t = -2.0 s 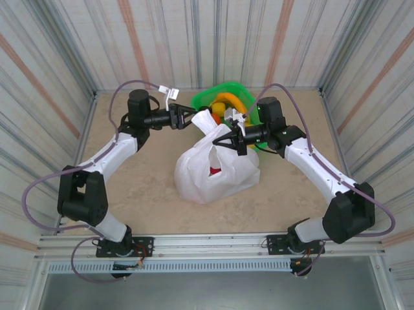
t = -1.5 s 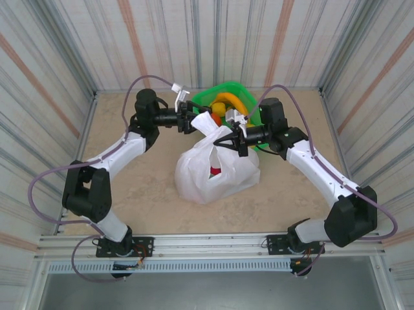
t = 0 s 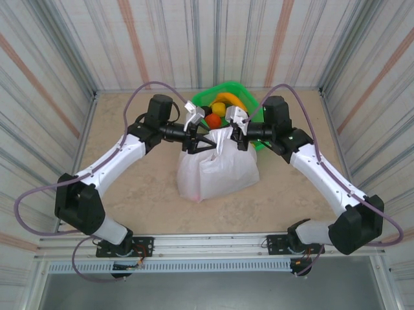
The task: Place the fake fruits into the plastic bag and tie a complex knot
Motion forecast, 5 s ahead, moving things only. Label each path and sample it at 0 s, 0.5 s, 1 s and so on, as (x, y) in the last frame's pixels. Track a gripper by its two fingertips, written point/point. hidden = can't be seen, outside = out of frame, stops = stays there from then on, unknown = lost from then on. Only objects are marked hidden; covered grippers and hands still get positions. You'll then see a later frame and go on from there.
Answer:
robot's left gripper: (214, 135)/(216, 146) (215, 140)/(216, 142) (214, 140)/(214, 140) (213, 141)/(213, 141) (213, 142)/(213, 142) (212, 140)/(212, 140) (200, 124)/(202, 132) (193, 125)/(197, 138) (200, 135)/(200, 135) (198, 132)/(198, 132) (205, 132)/(205, 132)
robot's right gripper: (216, 132)/(216, 132) (217, 130)/(217, 130) (222, 141)/(226, 129) (235, 144)/(243, 118) (220, 140)/(227, 120) (216, 144)/(219, 135) (217, 142)/(217, 142) (216, 133)/(216, 133) (214, 129)/(214, 129) (209, 125)/(209, 125) (198, 126)/(198, 126)

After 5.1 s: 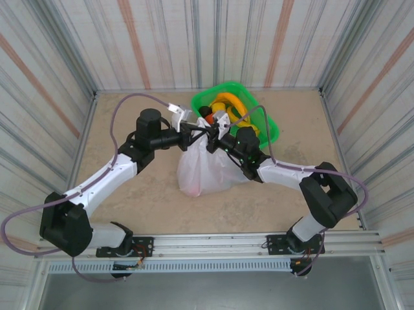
robot's left gripper: (206, 131)/(206, 131) (202, 130)/(205, 133) (177, 127)/(189, 134) (157, 125)/(166, 120) (176, 129)/(178, 118) (183, 128)/(183, 123) (183, 126)/(183, 126) (184, 126)/(184, 126) (186, 127)/(186, 127) stops
robot's right gripper: (197, 126)/(197, 125) (193, 125)/(193, 125) (190, 127)/(190, 127) (190, 128)/(190, 128) (190, 128)/(190, 128) (189, 128)/(190, 128) (189, 128)/(190, 128) (188, 134)/(197, 125) (210, 131)/(226, 119) (220, 143)/(230, 137) (207, 145)/(217, 141)

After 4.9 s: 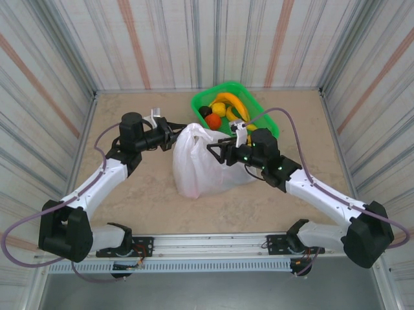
white plastic bag: (208, 162) (209, 162) (209, 163) (210, 164) (213, 172) stops
robot's left gripper: (187, 127)/(187, 127) (187, 127)/(187, 127) (185, 126)/(185, 126) (170, 130)/(170, 130) (160, 152)/(160, 152) (161, 157)/(161, 157) (155, 154)/(157, 150) (126, 140)/(135, 130) (106, 140)/(126, 131) (103, 150)/(125, 140) (109, 155)/(130, 146)
robot's right gripper: (208, 147)/(218, 142) (206, 140)/(211, 138) (214, 141)/(214, 141) (231, 147)/(231, 147) (254, 164)/(254, 164) (256, 168)/(256, 168) (256, 164)/(260, 165) (263, 140)/(283, 141) (284, 140)/(307, 145) (283, 153)/(305, 159) (278, 147)/(300, 150)

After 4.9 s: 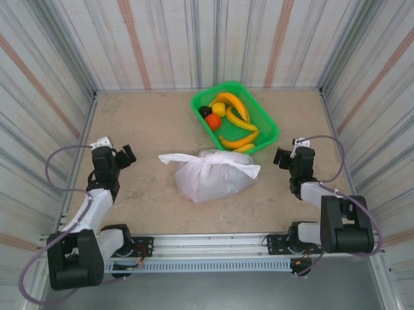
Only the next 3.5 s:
robot's left gripper: (108, 156)/(129, 147) (113, 149)/(135, 144) (116, 147)/(137, 144) (121, 147)/(143, 145) (125, 147)/(147, 147) (125, 147)/(147, 148) (129, 146)/(150, 148) (125, 142)/(147, 143)
robot's right gripper: (279, 149)/(300, 152) (276, 143)/(297, 145) stops

